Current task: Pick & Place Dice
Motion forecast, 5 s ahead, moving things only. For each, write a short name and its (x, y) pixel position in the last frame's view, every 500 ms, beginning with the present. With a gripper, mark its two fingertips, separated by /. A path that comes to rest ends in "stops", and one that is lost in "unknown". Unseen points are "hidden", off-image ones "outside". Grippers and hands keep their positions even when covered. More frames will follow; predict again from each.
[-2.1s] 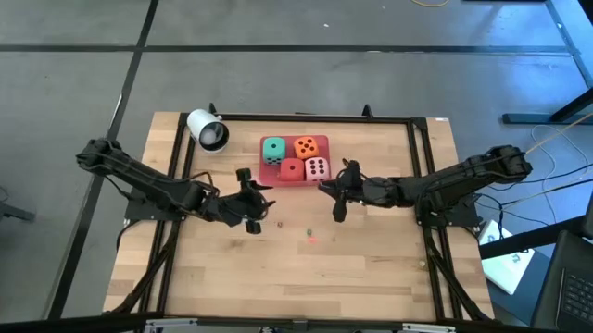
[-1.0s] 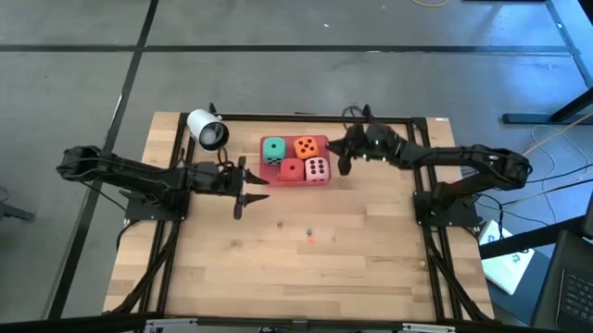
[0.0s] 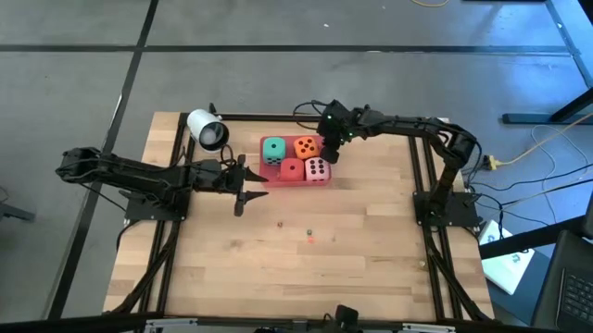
robot's right gripper: (323, 143)/(324, 141) (322, 147)/(323, 144) (321, 149)/(322, 147) (321, 151)/(322, 146) (319, 150)/(322, 141) (311, 131)/(314, 121) (317, 160)/(318, 149) (339, 210)/(335, 199) (349, 224)/(345, 213) (348, 222)/(345, 212) (343, 216)/(340, 204)

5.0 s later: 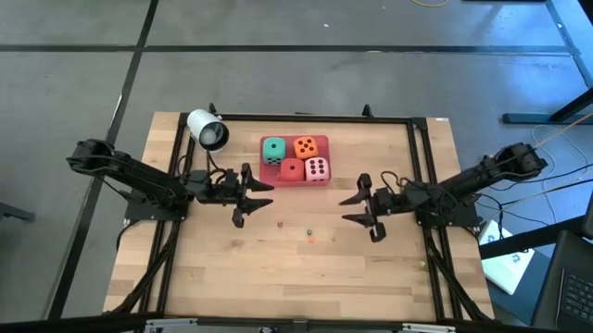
robot's left gripper: (274, 187)/(273, 199) (274, 184)/(273, 195) (273, 174)/(273, 186) (275, 184)/(274, 196) (277, 202)/(277, 212) (285, 222)/(285, 233) (283, 221)/(282, 232) (281, 219)/(281, 230) (281, 220)/(281, 229) (282, 225)/(282, 229) (282, 227)/(282, 229)
robot's right gripper: (342, 216)/(339, 204) (333, 206)/(332, 195) (333, 208)/(332, 196) (337, 219)/(334, 209) (325, 226)/(323, 216) (320, 220)/(320, 209) stops

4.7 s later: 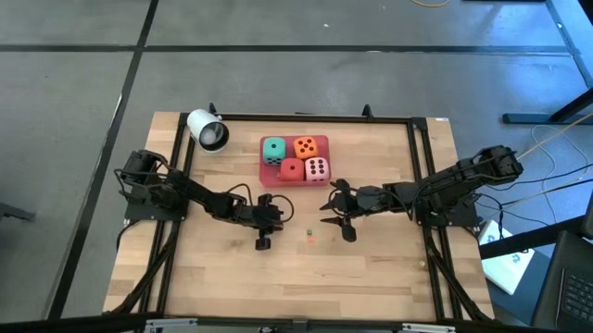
tiny reddish-brown die: (280, 224) (286, 225) (299, 215) (299, 201) (291, 195) (285, 191) stops
robot's left gripper: (282, 226)/(282, 228) (285, 228)/(285, 229) (293, 216)/(293, 218) (293, 195)/(293, 197) (283, 192)/(284, 193) (286, 189)/(286, 191) stops
robot's right gripper: (320, 220)/(320, 209) (321, 220)/(320, 209) (318, 219)/(317, 208) (313, 207)/(313, 197) (313, 202)/(311, 193) (303, 192)/(300, 185) (289, 189)/(287, 184) (284, 190)/(282, 184) (284, 191)/(282, 185) stops

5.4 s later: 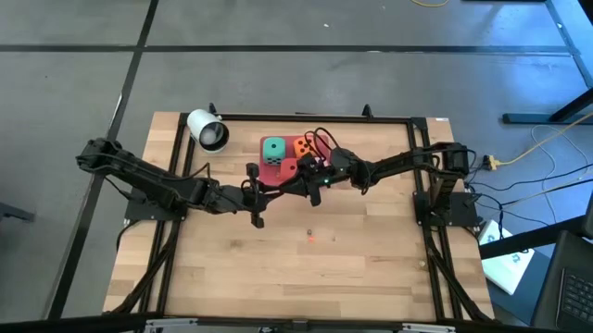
tiny reddish-brown die: (282, 190) (281, 189) (281, 189) (281, 189) (286, 181) (297, 163) (320, 141) (322, 142) hidden hidden hidden
robot's left gripper: (283, 185)/(283, 187) (283, 184)/(283, 187) (283, 183)/(283, 188) (283, 183)/(284, 191) (274, 183)/(277, 195) (259, 186)/(261, 198) (257, 186)/(259, 197) (253, 180)/(254, 190) stops
robot's right gripper: (280, 191)/(279, 189) (280, 191)/(279, 189) (280, 191)/(280, 189) (282, 191)/(281, 189) (283, 187)/(283, 185) (297, 163)/(297, 161) (319, 141)/(320, 138) (322, 142)/(323, 140) (322, 149)/(323, 146) stops

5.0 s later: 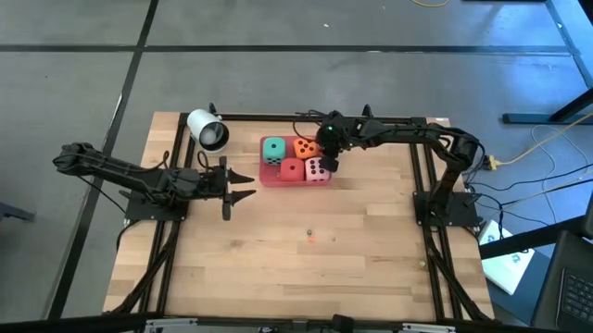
robot's left gripper: (255, 179)/(256, 189) (255, 179)/(256, 189) (255, 179)/(256, 189) (255, 181)/(256, 191) (257, 187)/(257, 197) (273, 202)/(273, 212) (295, 218)/(294, 227) (308, 230)/(306, 239) (311, 227)/(309, 235) (314, 231)/(312, 240) (311, 232)/(309, 241)
robot's right gripper: (320, 150)/(321, 146) (320, 153)/(323, 142) (319, 144)/(323, 133) (322, 152)/(323, 147) (333, 201)/(333, 194) (329, 236)/(329, 221) (326, 246)/(328, 231) (329, 245)/(332, 230) stops

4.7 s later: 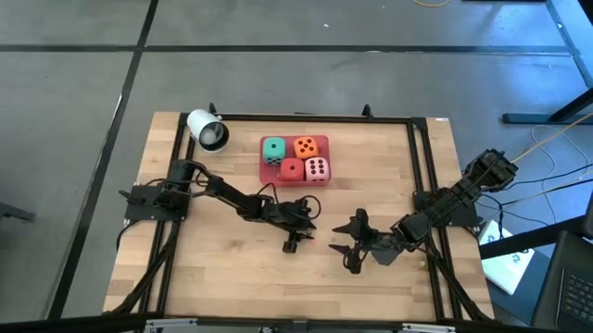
tiny green die: (309, 232) (309, 232) (309, 232) (309, 231) (309, 231) (300, 224) (296, 200) (296, 186) stops
robot's left gripper: (314, 232)/(312, 240) (309, 233)/(307, 241) (301, 236)/(299, 244) (298, 237)/(296, 245) (297, 239)/(296, 242) (297, 233)/(297, 234) (299, 208)/(298, 210) (296, 192)/(296, 193) stops
robot's right gripper: (329, 246)/(333, 231) (330, 246)/(333, 231) (330, 246)/(333, 231) (330, 246)/(333, 231) (330, 246)/(333, 231) (329, 246)/(332, 231) (314, 232)/(316, 218) (305, 198)/(305, 188) (293, 192)/(293, 183) (293, 189)/(293, 180) (292, 187)/(292, 180)

